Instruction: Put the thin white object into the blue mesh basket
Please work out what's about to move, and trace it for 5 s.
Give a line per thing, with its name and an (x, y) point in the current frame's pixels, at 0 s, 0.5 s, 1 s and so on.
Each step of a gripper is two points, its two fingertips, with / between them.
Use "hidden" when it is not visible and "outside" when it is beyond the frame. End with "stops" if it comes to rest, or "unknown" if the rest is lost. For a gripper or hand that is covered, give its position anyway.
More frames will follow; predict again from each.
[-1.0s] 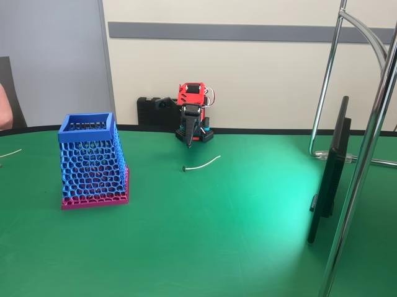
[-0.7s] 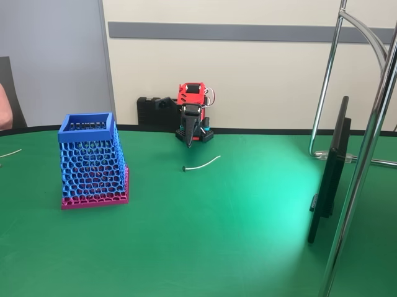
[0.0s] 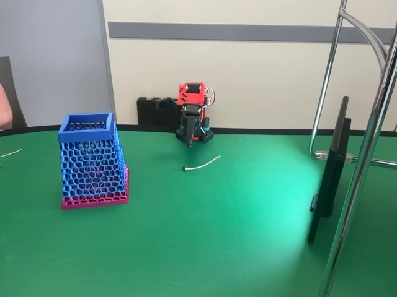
thin white wick with metal base: (202, 165) (202, 165) (202, 165) (202, 165) (202, 165) (202, 165) (202, 165) (203, 165) (200, 163) (189, 160) (168, 147)
gripper: (189, 149)/(189, 149) (189, 151)/(189, 151) (189, 152)/(189, 152) (189, 155)/(190, 155) (189, 156)/(190, 159) (188, 162)/(190, 166) (187, 167)/(189, 171) (187, 167)/(188, 171) (185, 167)/(186, 169) (181, 168)/(181, 168) (147, 138)/(147, 137)

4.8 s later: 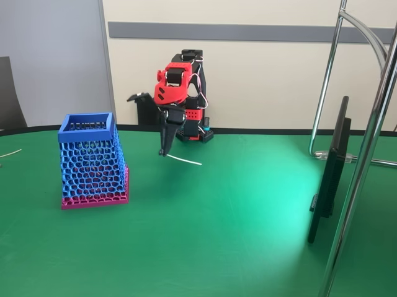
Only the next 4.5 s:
thin white wick with metal base: (181, 159) (149, 128) (117, 97) (94, 93) hidden hidden hidden hidden hidden hidden
gripper: (166, 158)/(166, 158) (127, 100)/(127, 100) (115, 67)/(116, 67) (95, 65)/(96, 65) (88, 98)/(89, 98) (106, 116)/(106, 113) (153, 114)/(153, 111) (190, 144)/(190, 144) (197, 151)/(197, 151) (195, 149)/(195, 149)

